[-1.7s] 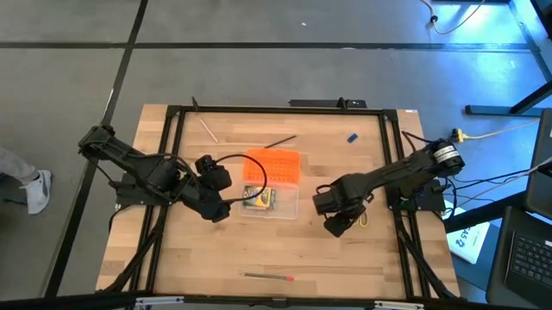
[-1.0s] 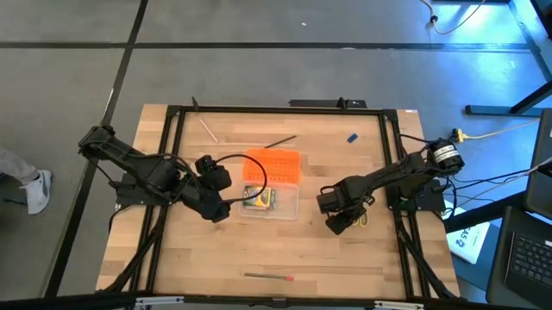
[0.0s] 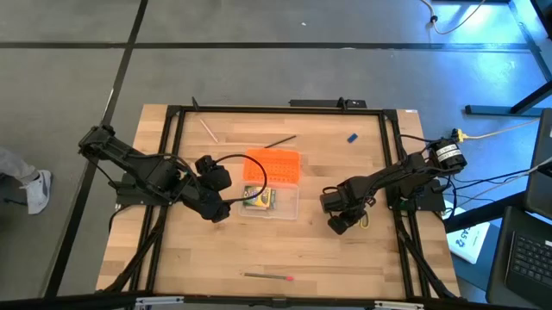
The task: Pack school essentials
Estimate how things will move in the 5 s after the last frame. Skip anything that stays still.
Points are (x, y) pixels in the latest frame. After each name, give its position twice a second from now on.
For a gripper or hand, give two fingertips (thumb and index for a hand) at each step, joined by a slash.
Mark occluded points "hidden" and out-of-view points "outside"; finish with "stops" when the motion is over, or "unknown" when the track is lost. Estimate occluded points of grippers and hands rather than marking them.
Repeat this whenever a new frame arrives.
yellow-handled scissors: (360, 210) (356, 208) (349, 203) (328, 191) (303, 183) (279, 193) (266, 196) (266, 200) stops
robot's right gripper: (351, 224)/(353, 223) (351, 222)/(352, 221) (341, 219)/(342, 218) (328, 215)/(329, 213) (313, 214)/(313, 213) (287, 212)/(287, 211) (282, 215)/(281, 214) (289, 219)/(288, 217) stops

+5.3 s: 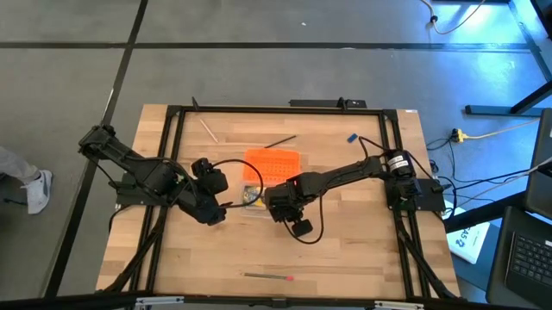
robot's left gripper: (224, 177)/(232, 202) (224, 177)/(232, 202) (224, 177)/(232, 202) (224, 177)/(232, 202) (224, 177)/(232, 202) (224, 177)/(232, 202) (222, 185)/(229, 210) (216, 200)/(219, 227) (214, 203)/(217, 230) (210, 212)/(209, 241) (210, 213)/(210, 242)
robot's right gripper: (287, 218)/(286, 217) (287, 219)/(285, 216) (287, 219)/(285, 216) (287, 219)/(286, 216) (287, 219)/(286, 215) (286, 215)/(285, 210) (293, 226)/(292, 221) (299, 265)/(298, 259) (303, 269)/(302, 263) (288, 289)/(288, 283) (290, 287)/(290, 280)

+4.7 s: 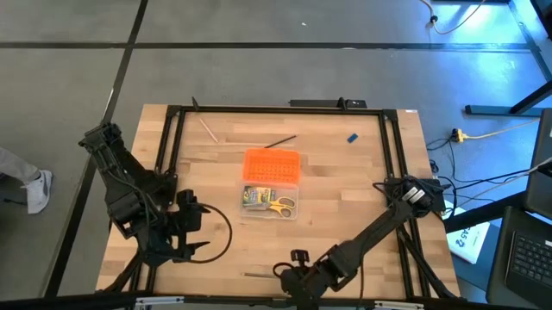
pencil with pink eraser cap: (268, 276) (268, 276) (268, 276) (268, 276) (268, 277) (267, 276) (265, 268) (265, 253) (265, 234) (265, 214) (266, 209)
robot's right gripper: (289, 293)/(288, 287) (289, 288)/(289, 278) (289, 287)/(288, 277) (290, 285)/(289, 275) (290, 281)/(290, 276) (288, 277)/(288, 276) (286, 270)/(286, 268) (284, 263)/(284, 261) (281, 242)/(281, 240) (287, 213)/(287, 211) (288, 211)/(288, 209)

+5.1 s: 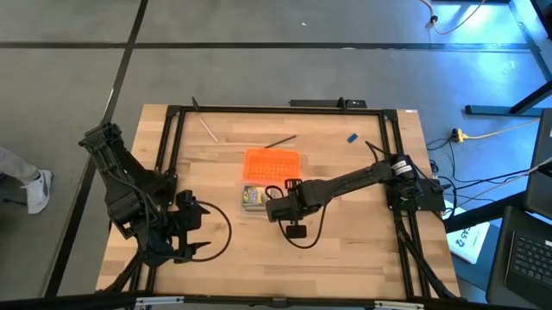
human hand: outside outside outside outside outside outside outside outside outside (315, 293)/(330, 290) (313, 284)/(326, 280)
robot's left gripper: (210, 214)/(211, 242) (210, 214)/(211, 242) (210, 214)/(211, 242) (210, 213)/(211, 242) (210, 212)/(212, 240) (209, 202)/(216, 228) (212, 183)/(225, 204) (207, 158)/(220, 179) (211, 145)/(225, 164) (207, 132)/(225, 148) (205, 127)/(224, 142)
robot's right gripper: (289, 211)/(289, 209) (288, 212)/(288, 210) (286, 214)/(286, 211) (286, 216)/(286, 209) (286, 198)/(286, 191) (291, 160)/(292, 153) (291, 157)/(290, 150) (292, 143)/(293, 137) (294, 131)/(293, 125) (294, 134)/(291, 128) (294, 139)/(291, 134)

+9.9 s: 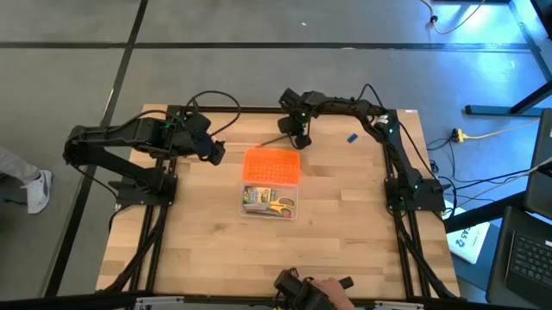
human hand: (310, 282)/(323, 280) (311, 283)/(323, 280) (308, 280)/(322, 280) (304, 279)/(320, 280) (305, 281)/(320, 281) (307, 283)/(322, 282) (308, 283)/(322, 283) (304, 285)/(319, 286) (291, 296)/(306, 294) (274, 304)/(287, 303) (273, 298)/(285, 297)
robot's right gripper: (290, 136)/(290, 135) (290, 136)/(290, 135) (287, 135)/(287, 135) (286, 137)/(284, 132) (287, 138)/(285, 134) (288, 136)/(288, 135) (289, 135)/(289, 135) (288, 128)/(288, 128) (277, 132)/(277, 132) (256, 136)/(255, 135) (258, 140)/(257, 132)

